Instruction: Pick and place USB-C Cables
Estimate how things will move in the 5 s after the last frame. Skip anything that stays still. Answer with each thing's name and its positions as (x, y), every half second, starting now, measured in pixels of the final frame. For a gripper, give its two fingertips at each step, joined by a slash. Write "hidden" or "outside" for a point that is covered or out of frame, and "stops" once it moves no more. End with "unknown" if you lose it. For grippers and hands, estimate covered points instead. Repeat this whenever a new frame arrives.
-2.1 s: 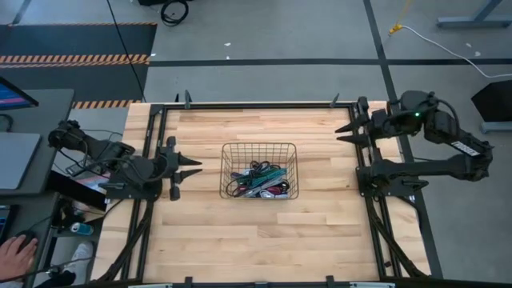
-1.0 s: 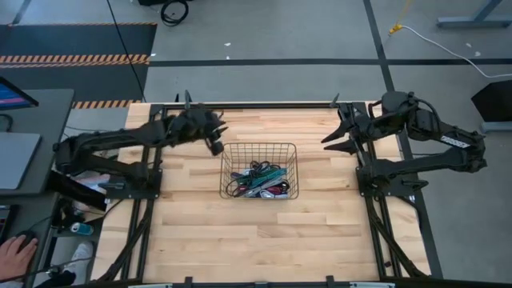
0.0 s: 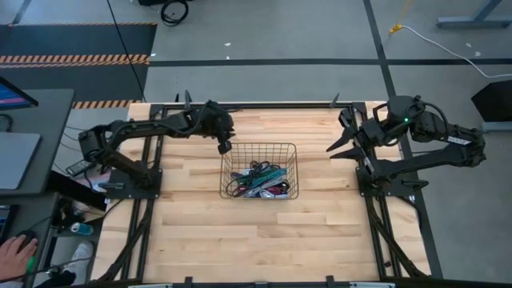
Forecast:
robot's left gripper: (234, 131)/(235, 135) (236, 142)/(237, 146) (238, 138)/(239, 142) (233, 136)/(234, 140) (233, 136)/(234, 140) (233, 137)/(235, 141) (234, 137)/(235, 142) (234, 137)/(235, 141) (234, 129)/(235, 134) (216, 156)/(215, 162) (204, 179)/(202, 185)
robot's right gripper: (331, 157)/(327, 151) (334, 157)/(330, 150) (305, 150)/(303, 145) (277, 139)/(275, 136) (273, 123)/(273, 119) (276, 131)/(275, 128) (279, 141)/(278, 138) (279, 146)/(278, 143) (289, 126)/(288, 121) (336, 131)/(334, 125) (373, 148)/(370, 142)

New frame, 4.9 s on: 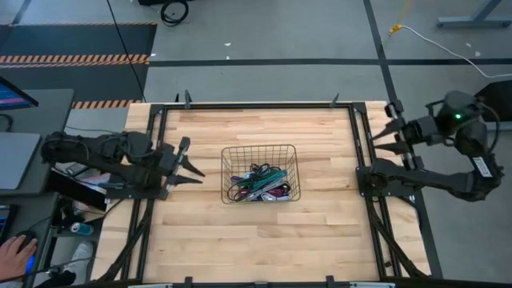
robot's left gripper: (206, 176)/(204, 182) (203, 187)/(201, 192) (195, 173)/(194, 179) (192, 162)/(191, 168) (189, 162)/(188, 167) (181, 163)/(180, 168) (195, 165)/(194, 170) (198, 161)/(197, 166) stops
robot's right gripper: (370, 146)/(368, 139) (364, 150)/(362, 143) (361, 134)/(360, 128) (373, 143)/(372, 136) (362, 147)/(361, 141) (364, 148)/(364, 142) (364, 148)/(364, 142) (364, 148)/(364, 142) (350, 150)/(349, 144) (339, 154)/(338, 149) (327, 156)/(327, 151)

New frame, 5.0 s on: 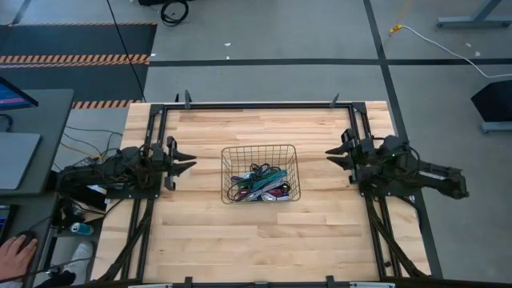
robot's right gripper: (327, 156)/(327, 151) (316, 165)/(316, 160) (317, 167)/(317, 162) (320, 164)/(320, 159) (319, 163)/(320, 158) (319, 163)/(320, 158) (320, 165)/(320, 160) (321, 164)/(321, 159) (321, 157)/(321, 153) (319, 159)/(320, 155) (319, 157)/(319, 157)

